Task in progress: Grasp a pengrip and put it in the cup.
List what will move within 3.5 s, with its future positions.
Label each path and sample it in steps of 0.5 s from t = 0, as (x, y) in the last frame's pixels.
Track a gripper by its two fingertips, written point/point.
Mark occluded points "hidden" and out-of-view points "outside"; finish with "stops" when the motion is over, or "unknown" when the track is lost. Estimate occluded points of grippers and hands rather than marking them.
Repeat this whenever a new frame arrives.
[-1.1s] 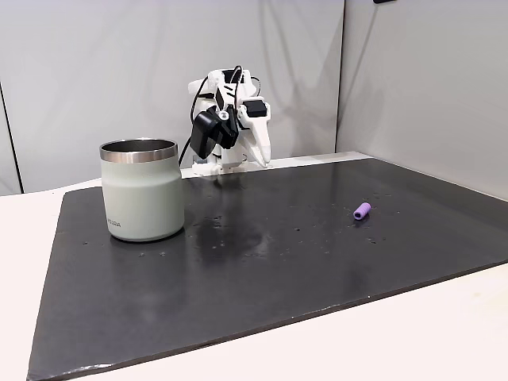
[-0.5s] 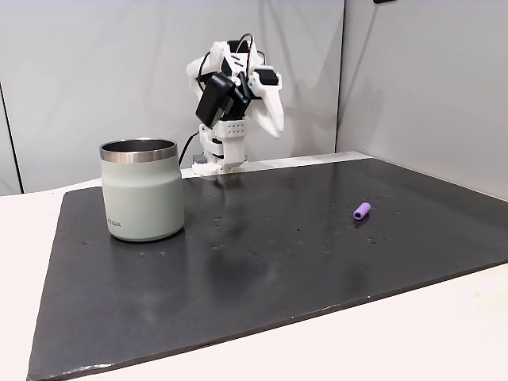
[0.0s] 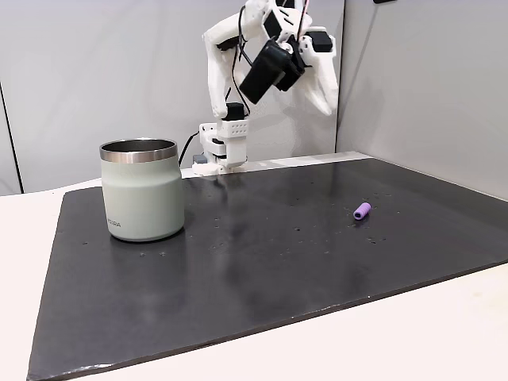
purple pen grip: (362, 211) (362, 211) (362, 211) (360, 211) (357, 201) (331, 124) (259, 81) (168, 88)
white robot gripper: (329, 115)/(335, 109) (344, 159)/(362, 158) (349, 195)/(371, 198) (350, 208)/(368, 213) (351, 202)/(364, 206) (327, 126)/(336, 126) (258, 85)/(261, 82) (169, 94)/(166, 89)

